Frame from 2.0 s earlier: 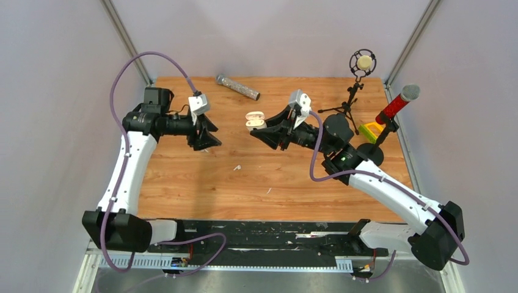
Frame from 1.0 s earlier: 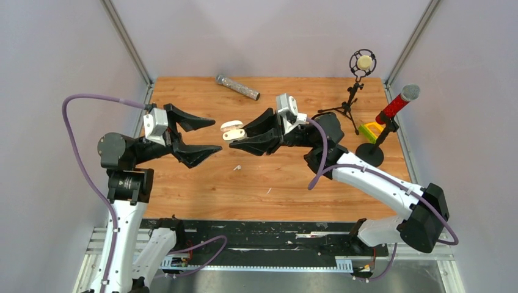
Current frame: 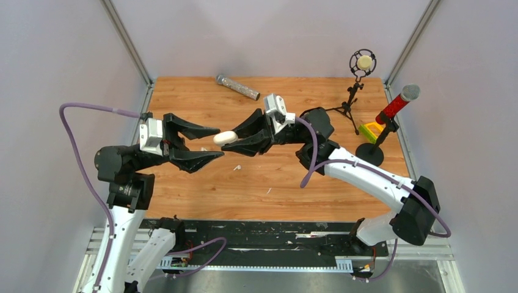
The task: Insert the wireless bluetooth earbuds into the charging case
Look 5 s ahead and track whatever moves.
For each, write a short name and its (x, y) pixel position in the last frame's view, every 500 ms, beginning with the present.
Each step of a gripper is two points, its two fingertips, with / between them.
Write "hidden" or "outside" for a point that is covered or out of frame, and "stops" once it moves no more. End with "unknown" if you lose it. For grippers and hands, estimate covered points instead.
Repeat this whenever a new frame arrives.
white charging case: (225, 138) (223, 143) (224, 149) (224, 155) (227, 157) (237, 141) (249, 129) (243, 126) (237, 129) (230, 135) (229, 136)
robot's left gripper: (220, 131)/(223, 151) (222, 141)/(222, 142) (220, 138)/(221, 140) (220, 138)/(221, 141) (207, 115)/(209, 118) (201, 118)/(210, 130) (215, 129)/(221, 150) (222, 126)/(226, 144) (222, 115)/(228, 134) (224, 119)/(226, 128) (225, 123)/(227, 129)
robot's right gripper: (221, 146)/(220, 138) (220, 152)/(218, 144) (220, 152)/(218, 144) (220, 154)/(220, 146) (227, 173)/(225, 165) (235, 154)/(234, 147) (246, 141)/(245, 132) (239, 138)/(238, 130) (234, 143)/(233, 135) (228, 148)/(226, 140) (226, 148)/(224, 141)

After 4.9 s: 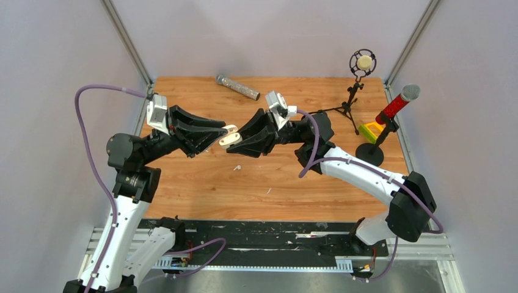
white charging case: (229, 136) (228, 136) (216, 138) (205, 144) (198, 154) (197, 154) (197, 153) (196, 152) (196, 152) (202, 156) (211, 162)
white earbud: (237, 168) (237, 168) (237, 168) (237, 168) (237, 168) (237, 168) (237, 168) (237, 168) (237, 168) (236, 152) (219, 158)
robot's left gripper: (225, 123)/(227, 128) (226, 127)/(226, 127) (225, 131)/(225, 131) (203, 138)/(203, 138) (194, 151)/(194, 151) (193, 149)/(193, 149) (193, 148)/(193, 148) (193, 147)/(193, 147) (192, 147)/(192, 147) (199, 151)/(199, 151) (209, 158)/(209, 158)
robot's right gripper: (226, 148)/(225, 141) (226, 148)/(224, 141) (227, 153)/(223, 132) (232, 142)/(239, 132) (233, 161)/(240, 157) (236, 166)/(242, 162) (237, 168)/(242, 165) (237, 168)/(239, 166) (236, 168)/(239, 166) (238, 152)/(240, 150) (220, 156)/(220, 152)

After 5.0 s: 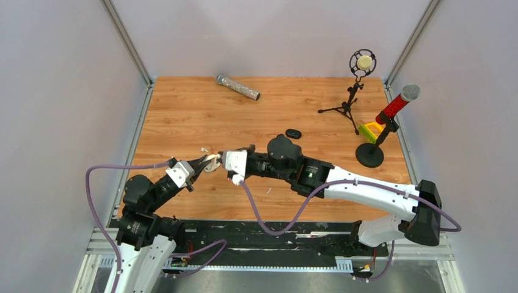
white charging case: (212, 163) (211, 162) (210, 161) (209, 160) (209, 160) (210, 159) (210, 159) (211, 161) (212, 162) (202, 159) (175, 149)
robot's left gripper: (210, 158)/(210, 158) (211, 159)/(211, 159) (210, 158)/(210, 158) (208, 157)/(208, 157) (209, 157)/(209, 157) (210, 155)/(210, 155) (211, 155)/(211, 155) (212, 157)/(212, 157) (212, 157)/(212, 157) (209, 154)/(209, 154) (173, 140)/(173, 140)
robot's right gripper: (217, 159)/(218, 155) (207, 172)/(207, 168) (205, 168)/(205, 164) (207, 164)/(207, 160) (208, 165)/(208, 161) (209, 164)/(209, 160) (210, 167)/(209, 156) (210, 170)/(209, 155) (212, 172)/(211, 152) (215, 182)/(212, 158) (222, 128)/(231, 111)

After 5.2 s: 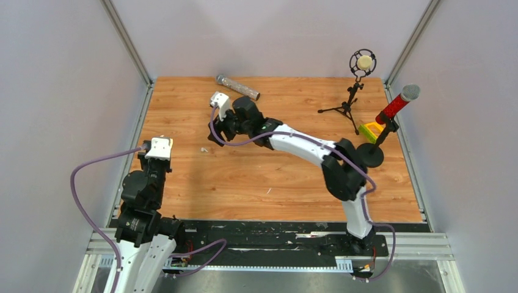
white charging case: (163, 144) (161, 144) (163, 144) (166, 145) (167, 146) (168, 146) (173, 148) (187, 151) (199, 150) stops
white earbud: hidden hidden hidden hidden hidden hidden hidden (187, 156) (198, 155) stops
white earbud: (204, 150) (204, 150) hidden hidden hidden hidden hidden hidden (204, 122) (200, 131) (197, 136)
robot's left gripper: (160, 140)/(160, 140) (156, 141)/(156, 141) (159, 141)/(159, 141) (161, 142)/(161, 142) (161, 142)/(161, 142) (162, 142)/(162, 142) (164, 144)/(164, 144) (184, 147)/(184, 147) (194, 145)/(194, 145) (194, 141)/(194, 141) (193, 140)/(193, 140)
robot's right gripper: (209, 138)/(218, 126) (196, 144)/(205, 135) (197, 152)/(203, 146) (200, 151)/(203, 146) (201, 152)/(203, 148) (203, 153)/(205, 149) (207, 153)/(208, 151) (222, 102)/(225, 99) (202, 124)/(205, 120) (197, 133)/(200, 129) (195, 139)/(196, 135)

